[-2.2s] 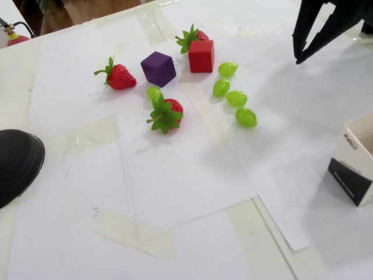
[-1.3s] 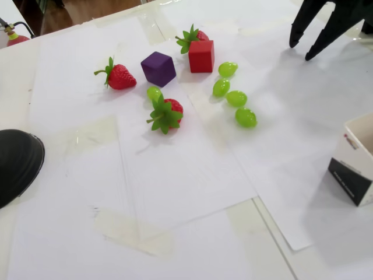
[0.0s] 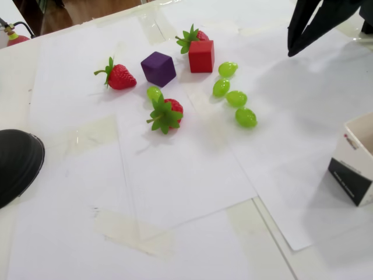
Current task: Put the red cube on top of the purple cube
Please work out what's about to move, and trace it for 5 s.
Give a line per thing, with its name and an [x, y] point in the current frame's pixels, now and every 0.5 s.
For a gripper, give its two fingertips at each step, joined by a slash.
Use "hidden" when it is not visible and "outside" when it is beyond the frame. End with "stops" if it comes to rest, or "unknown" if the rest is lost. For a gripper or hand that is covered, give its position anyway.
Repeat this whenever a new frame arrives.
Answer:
black robot gripper: [290, 56]/[289, 51] [278, 52]/[277, 47] outside outside outside outside outside [203, 33]/[200, 26] [201, 44]/[196, 29] [205, 52]/[199, 30] [202, 55]/[198, 33]

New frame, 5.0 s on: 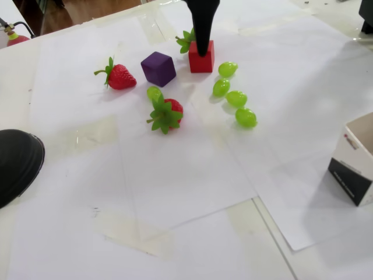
red cube: [202, 57] [202, 56] [202, 57] [202, 59] [201, 60] [199, 60] [200, 53] [192, 29] hidden hidden [159, 17]
toy strawberry: [194, 40] [195, 34] [197, 30] stops
black robot gripper: [202, 55]/[198, 33] [205, 64]/[198, 37] [208, 66]/[199, 39] [209, 69]/[199, 42] [209, 73]/[198, 46] [207, 74]/[197, 49] [210, 67]/[198, 43] [202, 43]/[190, 19] [182, 13]/[168, 2] [172, 13]/[157, 3] [170, 34]/[155, 9]

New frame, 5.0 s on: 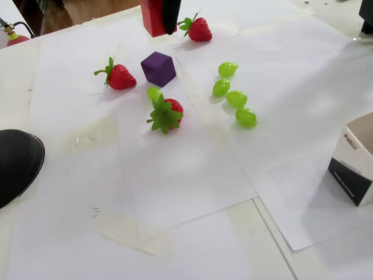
red cube: [159, 17] [157, 32] [157, 36] [158, 41] [156, 43] [152, 45] stops
black robot gripper: [170, 34]/[155, 9] [170, 47]/[153, 23] [171, 51]/[153, 27] [171, 54]/[153, 31] [169, 57]/[150, 33] [166, 57]/[145, 34] [171, 56]/[143, 33] [177, 58]/[142, 30] [176, 56]/[139, 26] [173, 50]/[135, 19] outside

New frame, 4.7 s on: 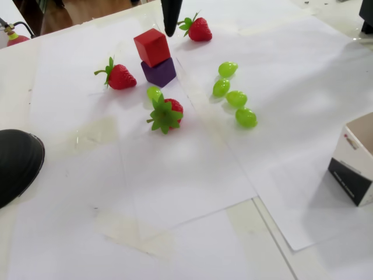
black robot gripper: [170, 36]/[135, 5] outside outside [258, 5]/[256, 2] [249, 17]/[247, 14] [264, 47]/[263, 43] [279, 56]/[278, 51] [284, 59]/[284, 53] [287, 60]/[286, 54] [287, 59]/[286, 54] [290, 61]/[289, 56]

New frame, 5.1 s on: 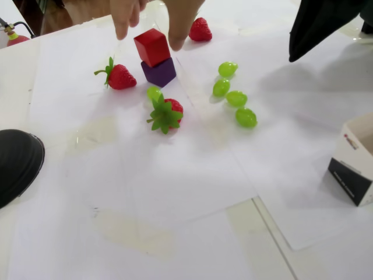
red cube: [152, 48] [211, 65] [269, 81] [293, 88] stops
black robot gripper: [291, 62]/[290, 57] [291, 62]/[289, 56] [290, 61]/[289, 56] [287, 41]/[285, 37] [281, 7]/[279, 4] outside outside [321, 43]/[318, 37] [321, 58]/[301, 54] [326, 75]/[255, 55] [323, 90]/[258, 72]

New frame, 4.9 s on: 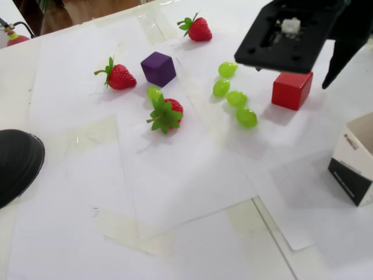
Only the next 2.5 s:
red cube: [293, 88] [293, 88] [293, 88] [297, 90] [297, 92] [302, 88]
black robot gripper: [324, 88]/[258, 70] [321, 96]/[258, 78] [320, 97]/[260, 80] [314, 99]/[277, 88] [312, 101]/[277, 92] [317, 99]/[283, 87]

